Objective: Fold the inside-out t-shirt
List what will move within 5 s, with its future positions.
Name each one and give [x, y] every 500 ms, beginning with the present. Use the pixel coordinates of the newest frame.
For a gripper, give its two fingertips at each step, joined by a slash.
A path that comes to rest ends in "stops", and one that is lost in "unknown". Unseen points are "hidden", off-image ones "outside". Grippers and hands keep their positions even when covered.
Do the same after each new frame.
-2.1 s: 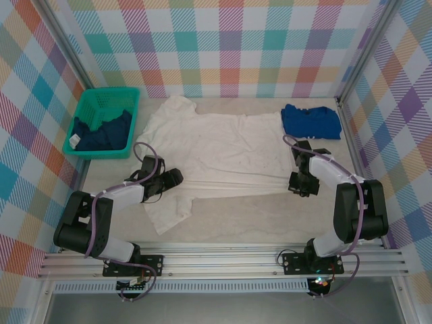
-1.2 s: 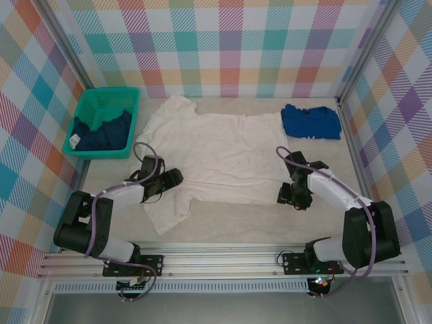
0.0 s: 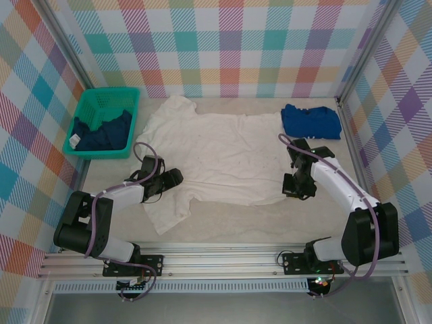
robot's left gripper: [165, 184]/[178, 177] [165, 184]/[178, 177] [162, 189]/[176, 182] [162, 197]/[176, 190] [160, 210]/[174, 202] [161, 194]/[175, 186] [161, 195]/[175, 186] [166, 200]/[181, 194] [158, 225]/[174, 220] [153, 233]/[165, 229] [159, 232]/[162, 231]
robot's right gripper: [292, 197]/[292, 197] [297, 207]/[300, 207] [284, 198]/[291, 200] [277, 181]/[283, 184] [281, 178]/[288, 182] [295, 198]/[303, 203] [290, 198]/[296, 203] [295, 198]/[295, 198] [294, 194]/[294, 194] [291, 192]/[291, 192] [291, 191]/[291, 191]

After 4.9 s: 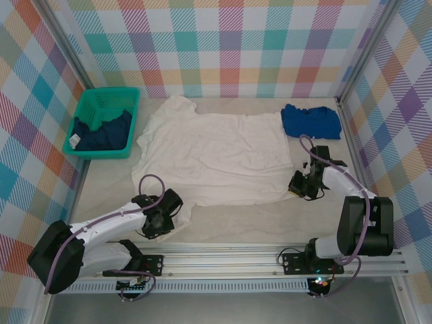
white t-shirt: [207, 162] [209, 158] [210, 154] [210, 147] [209, 144] [208, 142] [208, 142] [208, 142] [208, 145] [212, 155] [215, 161]
robot's left gripper: [159, 232]/[163, 230] [159, 220]/[159, 220] [152, 177]/[152, 177] [150, 149]/[150, 149] [152, 143]/[152, 143] [156, 138]/[156, 138] [155, 134]/[159, 131] [146, 156]/[155, 149] [151, 171]/[160, 165] [154, 191]/[164, 185] [152, 185]/[163, 178]
robot's right gripper: [291, 191]/[291, 191] [294, 192]/[294, 192] [289, 175]/[289, 175] [288, 160]/[288, 160] [287, 152]/[287, 152] [282, 143]/[282, 144] [280, 138]/[286, 141] [283, 161]/[294, 166] [284, 162]/[287, 164] [294, 186]/[300, 189] [292, 173]/[300, 177]

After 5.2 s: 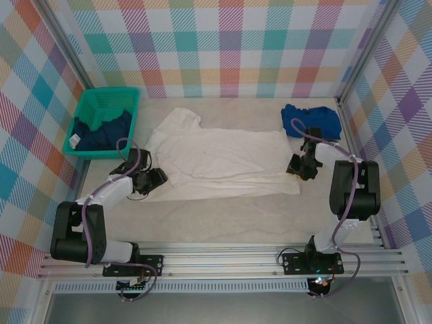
robot's left gripper: [153, 186]/[163, 179] [153, 186]/[163, 180] [149, 190]/[160, 184] [148, 188]/[159, 181] [160, 181]/[171, 174] [172, 181]/[178, 178] [177, 163]/[177, 163] [180, 149]/[185, 147] [158, 164]/[170, 159] [148, 194]/[159, 188] [151, 186]/[162, 179]
robot's right gripper: [291, 173]/[297, 176] [294, 172]/[294, 172] [297, 159]/[297, 159] [294, 158]/[300, 161] [276, 168]/[283, 170] [274, 168]/[281, 170] [274, 168]/[281, 170] [274, 168]/[281, 170] [247, 167]/[256, 168] [272, 182]/[281, 186] [277, 184]/[285, 188]

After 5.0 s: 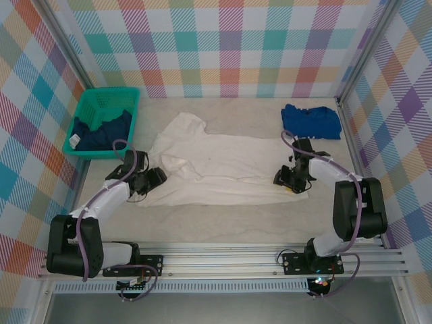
white t-shirt: [219, 167] [219, 167] [219, 167] [219, 167] [219, 167] [219, 167] [219, 167] [219, 167] [219, 167] [220, 168] [221, 178]
robot's left gripper: [152, 185]/[163, 178] [175, 169]/[179, 166] [185, 148]/[186, 147] [185, 166]/[193, 163] [192, 161]/[192, 161] [200, 151]/[206, 151] [167, 162]/[177, 160] [173, 156]/[180, 153] [164, 161]/[173, 158] [154, 195]/[163, 189] [149, 207]/[158, 200]
robot's right gripper: [277, 184]/[285, 188] [275, 179]/[283, 183] [275, 179]/[283, 183] [274, 178]/[282, 181] [273, 178]/[282, 181] [273, 179]/[281, 182] [270, 179]/[278, 182] [270, 180]/[278, 183] [274, 181]/[283, 184] [285, 185]/[292, 191] [288, 195]/[294, 201]

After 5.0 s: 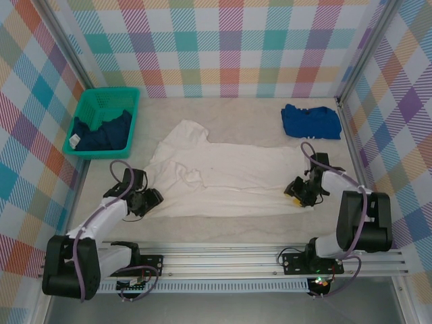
white t-shirt: [221, 178] [222, 178] [222, 179] [222, 179] [222, 179] [222, 179] [222, 179] [222, 183] [223, 186] stops
robot's left gripper: [149, 207]/[158, 200] [157, 172]/[167, 167] [171, 157]/[176, 155] [173, 162]/[177, 160] [172, 162]/[175, 161] [171, 160]/[171, 160] [163, 158]/[167, 157] [170, 175]/[179, 171] [161, 207]/[171, 202] [161, 148]/[174, 141] [168, 133]/[182, 129]
robot's right gripper: [287, 195]/[294, 201] [258, 174]/[266, 176] [204, 174]/[210, 173] [206, 174]/[213, 174] [206, 175]/[213, 175] [207, 177]/[214, 177] [212, 177]/[220, 177] [273, 178]/[281, 182] [280, 200]/[288, 205] [304, 158]/[315, 165] [305, 159]/[309, 161]

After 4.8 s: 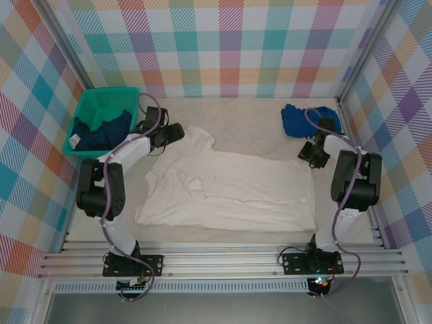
white t-shirt: [223, 188] [223, 188] [223, 188] [222, 188] [222, 187] [222, 191] [223, 197] stops
robot's left gripper: [165, 138]/[179, 132] [178, 129]/[191, 125] [188, 126]/[195, 124] [193, 124]/[193, 124] [184, 118]/[184, 118] [168, 141]/[168, 141] [156, 165]/[156, 165] [157, 189]/[157, 189] [159, 197]/[159, 197] stops
robot's right gripper: [303, 158]/[312, 163] [306, 160]/[307, 160] [305, 160]/[306, 160] [306, 157]/[306, 157] [308, 156]/[309, 157] [309, 171]/[309, 172] [311, 178]/[312, 178] [309, 185]/[313, 187] [283, 175]/[291, 177] [282, 193]/[286, 194] [278, 194]/[284, 196]

